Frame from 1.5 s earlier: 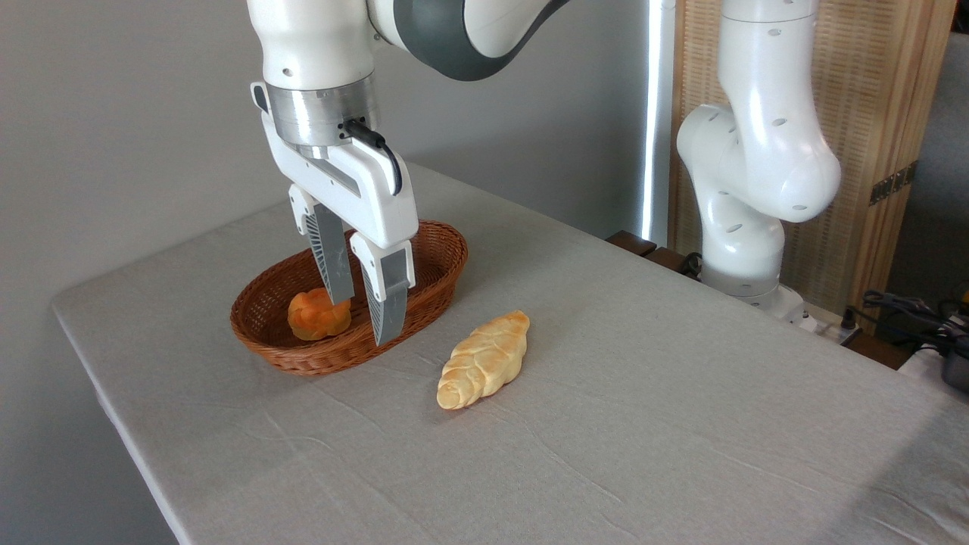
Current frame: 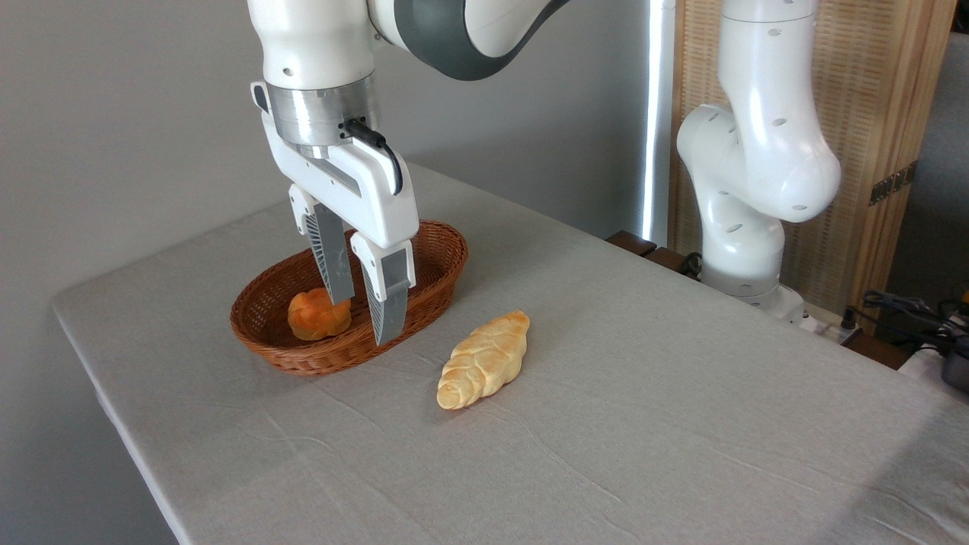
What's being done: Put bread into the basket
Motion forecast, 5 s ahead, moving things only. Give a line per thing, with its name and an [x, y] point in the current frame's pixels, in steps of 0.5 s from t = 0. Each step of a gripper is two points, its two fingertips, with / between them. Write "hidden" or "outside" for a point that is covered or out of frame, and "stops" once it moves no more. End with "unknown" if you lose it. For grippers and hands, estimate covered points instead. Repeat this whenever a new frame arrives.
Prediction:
white gripper with grey fingers: [342, 301]/[386, 342] [342, 301]/[386, 342] [342, 301]/[386, 342] [342, 301]/[386, 342] [369, 303]/[414, 343] [397, 305]/[443, 343] [424, 307]/[471, 344] [442, 329]/[494, 364] [456, 347]/[512, 380] [450, 349]/[505, 383] [444, 351]/[498, 385]

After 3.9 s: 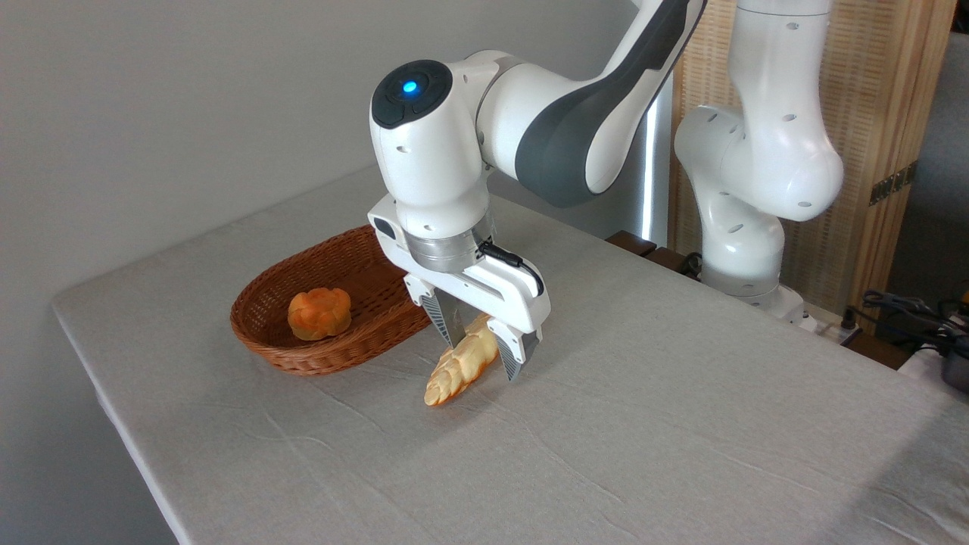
long pale braided bread: [466, 359] [472, 360] [477, 361] [479, 361] [476, 361] [457, 339] [425, 303] [394, 268] [362, 253] [338, 269] [346, 278]
white gripper with grey fingers: [457, 347]/[513, 380] [451, 348]/[506, 382] [446, 350]/[499, 385] [443, 352]/[493, 384] [444, 352]/[487, 379] [427, 331]/[465, 356] [398, 294]/[433, 320] [368, 257]/[401, 285] [339, 242]/[366, 268] [316, 259]/[341, 285] [311, 263]/[343, 297]

